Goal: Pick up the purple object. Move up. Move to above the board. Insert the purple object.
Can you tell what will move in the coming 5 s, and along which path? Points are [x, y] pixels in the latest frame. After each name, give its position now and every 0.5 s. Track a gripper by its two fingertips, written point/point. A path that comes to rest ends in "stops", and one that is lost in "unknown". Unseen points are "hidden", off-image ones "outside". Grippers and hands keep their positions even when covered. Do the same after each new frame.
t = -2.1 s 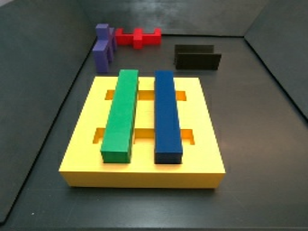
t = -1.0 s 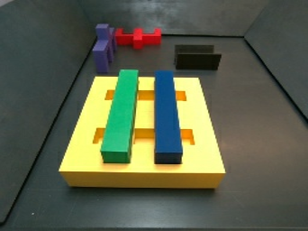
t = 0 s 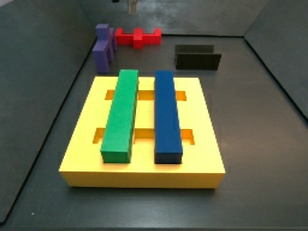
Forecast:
purple three-legged block: [104, 47] [104, 47] [104, 47] [104, 47] [104, 47] [105, 46] [105, 46] [105, 46] [105, 46] [104, 42] [103, 29]
robot gripper: [132, 14]/[134, 6] [123, 27]/[126, 17] [116, 33]/[120, 21] [109, 38]/[114, 26] [102, 43]/[108, 30] [103, 41]/[107, 31] [103, 39]/[107, 31] [104, 37]/[106, 31] [104, 37]/[107, 31] [103, 33]/[106, 27] [104, 26]/[106, 20]

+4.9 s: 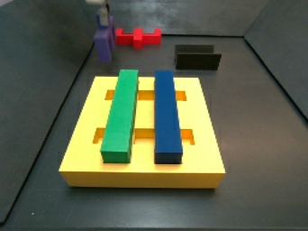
purple three-legged block: [104, 36] [100, 8] hidden hidden [150, 0] [147, 0] [145, 0] [144, 14] [144, 52] [144, 82] [145, 90]
robot gripper: [104, 26]/[106, 20] outside outside outside outside outside outside outside [162, 29]/[123, 29] [161, 65]/[125, 66] [161, 75]/[126, 77]

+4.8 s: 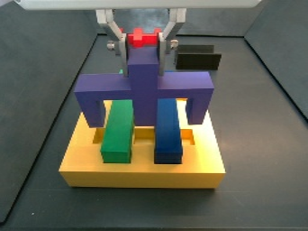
purple three-legged block: [144, 90] [145, 90] [145, 91] [146, 91] [140, 98] [140, 105] [141, 113] [141, 115] [143, 115] stops
robot gripper: [161, 75]/[126, 77] [162, 75]/[127, 77] [163, 76]/[128, 77] [163, 76]/[128, 77] [157, 84]/[123, 85] [156, 92]/[124, 93] [157, 101]/[126, 101] [156, 105]/[126, 105] [159, 102]/[129, 102] [159, 103]/[130, 104] [160, 104]/[130, 105]

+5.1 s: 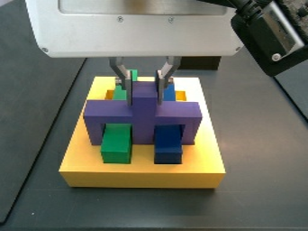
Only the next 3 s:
purple three-legged block: [143, 116] [144, 114] [143, 112] [144, 116] [145, 117] [144, 121] [144, 125]
robot gripper: [160, 105]/[130, 105] [161, 100]/[130, 102] [159, 100]/[128, 100] [160, 105]/[129, 105] [161, 106]/[130, 106] [160, 110]/[131, 110] [159, 114]/[130, 114]

